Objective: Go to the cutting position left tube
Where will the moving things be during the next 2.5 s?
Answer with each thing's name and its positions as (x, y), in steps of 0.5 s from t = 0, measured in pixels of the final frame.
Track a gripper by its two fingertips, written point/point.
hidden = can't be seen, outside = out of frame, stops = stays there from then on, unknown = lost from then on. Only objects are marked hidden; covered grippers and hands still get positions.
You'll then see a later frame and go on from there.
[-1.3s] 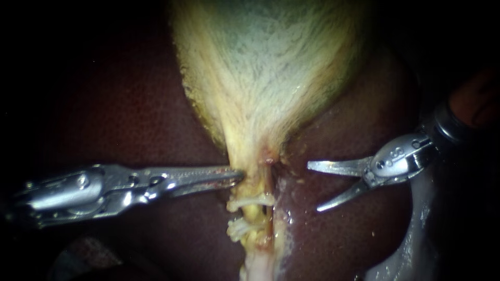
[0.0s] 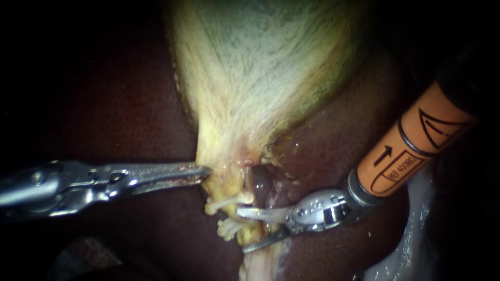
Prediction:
right gripper: (238, 211)/(242, 250) (240, 201)/(245, 241) (232, 205)/(233, 243) (222, 210)/(226, 247) (211, 214)/(221, 250) (200, 219)/(216, 253)

